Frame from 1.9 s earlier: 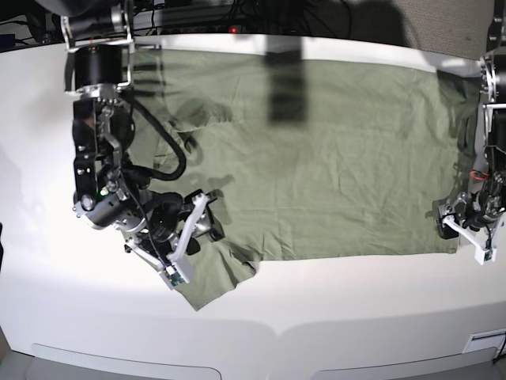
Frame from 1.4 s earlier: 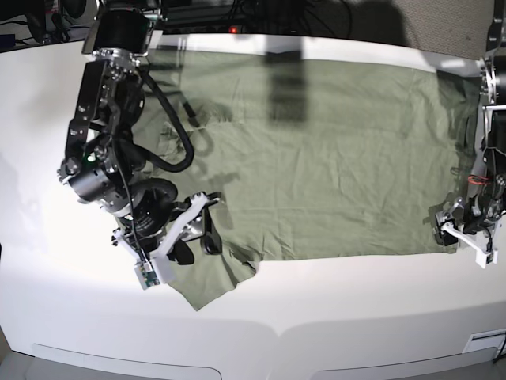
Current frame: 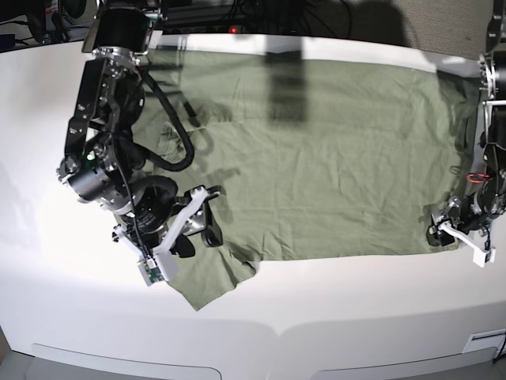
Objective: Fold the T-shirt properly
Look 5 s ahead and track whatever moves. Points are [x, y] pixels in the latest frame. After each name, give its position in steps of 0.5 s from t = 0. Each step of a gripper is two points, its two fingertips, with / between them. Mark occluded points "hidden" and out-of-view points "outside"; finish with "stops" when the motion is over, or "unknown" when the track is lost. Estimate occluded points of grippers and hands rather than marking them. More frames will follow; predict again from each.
robot's left gripper: [445, 239]/[422, 244] [441, 239]/[421, 241] [431, 240]/[430, 240] [432, 243]/[431, 243] [441, 241]/[428, 240] [459, 239]/[446, 240] [474, 240]/[450, 241] [469, 223]/[445, 226] [450, 225]/[427, 227] [439, 234]/[417, 230] [431, 219]/[409, 215]
robot's right gripper: [217, 246]/[194, 259] [217, 245]/[194, 258] [216, 245]/[193, 257] [216, 245]/[193, 257] [215, 239]/[192, 252] [214, 233]/[191, 246] [217, 235]/[194, 247] [216, 234]/[194, 246] [219, 232]/[197, 245] [218, 227]/[196, 240] [220, 227]/[198, 240]

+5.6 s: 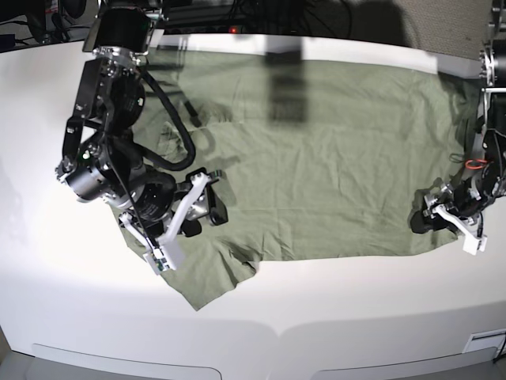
robot's left gripper: [428, 229]/[408, 230] [434, 231]/[413, 232] [426, 237]/[421, 237] [422, 233]/[421, 233] [423, 238]/[423, 238] [423, 238]/[423, 238] [423, 238]/[423, 238] [423, 238]/[423, 238] [423, 238]/[423, 238] [423, 239]/[423, 239] [422, 235]/[421, 235]
robot's right gripper: [220, 225]/[198, 238] [219, 221]/[197, 234] [226, 221]/[205, 234] [230, 222]/[208, 235] [231, 222]/[209, 235] [200, 264]/[177, 275] [175, 292]/[146, 301] [133, 251]/[104, 256] [139, 238]/[112, 236] [171, 246]/[145, 243] [161, 236]/[159, 236]

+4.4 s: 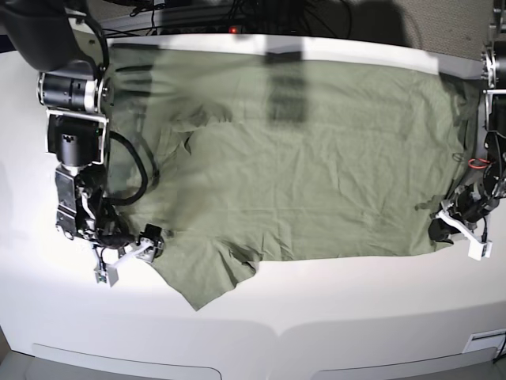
olive green T-shirt: [283, 162] [282, 162] [281, 164] [279, 166] [276, 173] [274, 175] [274, 172] [275, 166] [274, 156] [270, 146] [265, 140]
robot's left gripper: [423, 239]/[423, 239] [423, 236]/[422, 236] [411, 246]/[411, 246] [417, 247]/[416, 247] [423, 257]/[423, 257] [427, 251]/[426, 251] [444, 251]/[443, 251] [461, 250]/[460, 250] [471, 228]/[471, 228] [471, 199]/[470, 199] [471, 184]/[471, 184]
robot's right gripper: [166, 245]/[140, 242] [164, 237]/[158, 236] [152, 237]/[150, 237] [146, 250]/[144, 250] [147, 269]/[145, 270] [158, 284]/[156, 285] [133, 250]/[131, 251] [128, 247]/[126, 248] [134, 231]/[132, 233] [126, 215]/[124, 217] [118, 202]/[116, 204]

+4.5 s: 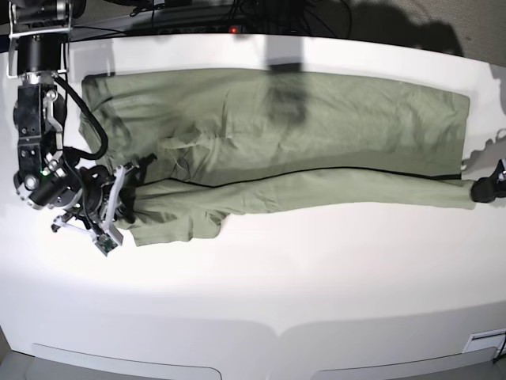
olive green T-shirt: [270, 146] [265, 140] [260, 134] [255, 128] [247, 125] [247, 123] [240, 126] [240, 126] [243, 138] [245, 150] [247, 161]
robot's left gripper: [471, 199]/[470, 199] [471, 184]/[471, 184] [467, 161]/[466, 161] [448, 151]/[448, 151] [448, 149]/[448, 149] [448, 149]/[448, 149] [459, 171]/[452, 171] [398, 174]/[392, 173] [392, 146]/[384, 145] [398, 149]/[390, 147] [406, 171]/[397, 170]
robot's right gripper: [126, 215]/[124, 217] [118, 202]/[116, 204] [116, 169]/[114, 170] [108, 167]/[106, 169] [93, 159]/[91, 161] [100, 144]/[82, 158] [94, 180]/[70, 190] [116, 209]/[92, 219] [124, 164]/[102, 172] [139, 187]/[117, 192] [143, 201]/[122, 204]

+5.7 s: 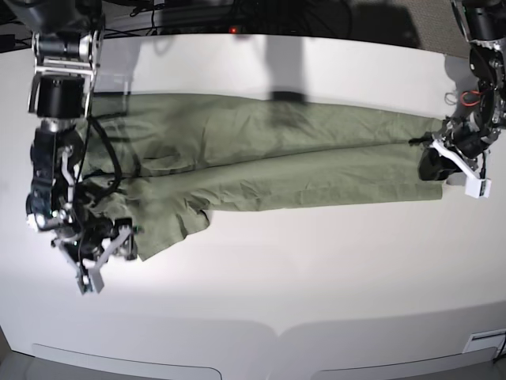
olive green T-shirt: [249, 158] [249, 158] [249, 158] [248, 158] [249, 156] [250, 154] [240, 150] [224, 143] [224, 143] [224, 143] [232, 146]
robot's left gripper: [422, 180]/[414, 179] [420, 184]/[413, 183] [420, 184]/[412, 183] [423, 188]/[415, 187] [439, 196]/[432, 195] [432, 221]/[424, 218] [417, 220]/[407, 215] [399, 194]/[391, 189] [396, 175]/[386, 172] [386, 182]/[376, 179] [399, 165]/[391, 164]
robot's right gripper: [138, 259]/[114, 265] [146, 264]/[125, 263] [155, 245]/[153, 245] [141, 266]/[140, 266] [131, 247]/[131, 247] [88, 195]/[88, 196] [83, 161]/[82, 162] [64, 149]/[63, 150] [78, 153]/[78, 154] [98, 151]/[98, 151] [100, 156]/[100, 156]

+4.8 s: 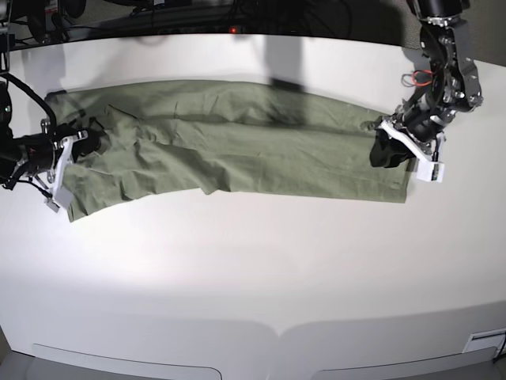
olive green T-shirt: [224, 143] [245, 149] [245, 149] [246, 150] [246, 150] [247, 151] [248, 151] [262, 158] stops
robot's left gripper: [376, 166]/[367, 164] [408, 163]/[400, 162] [408, 164]/[399, 163] [408, 164]/[399, 163] [408, 164]/[399, 163] [411, 164]/[403, 163] [412, 165]/[403, 164] [424, 172]/[414, 171] [425, 176]/[416, 176] [442, 198]/[414, 196] [453, 195]/[425, 191]
robot's right gripper: [99, 152]/[98, 152] [105, 167]/[104, 167] [132, 171]/[131, 171] [127, 196]/[126, 196] [130, 193]/[119, 199] [102, 241]/[88, 245] [131, 202]/[119, 207] [152, 196]/[138, 201] [155, 218]/[141, 223] [156, 225]/[141, 231] [165, 258]/[149, 266]

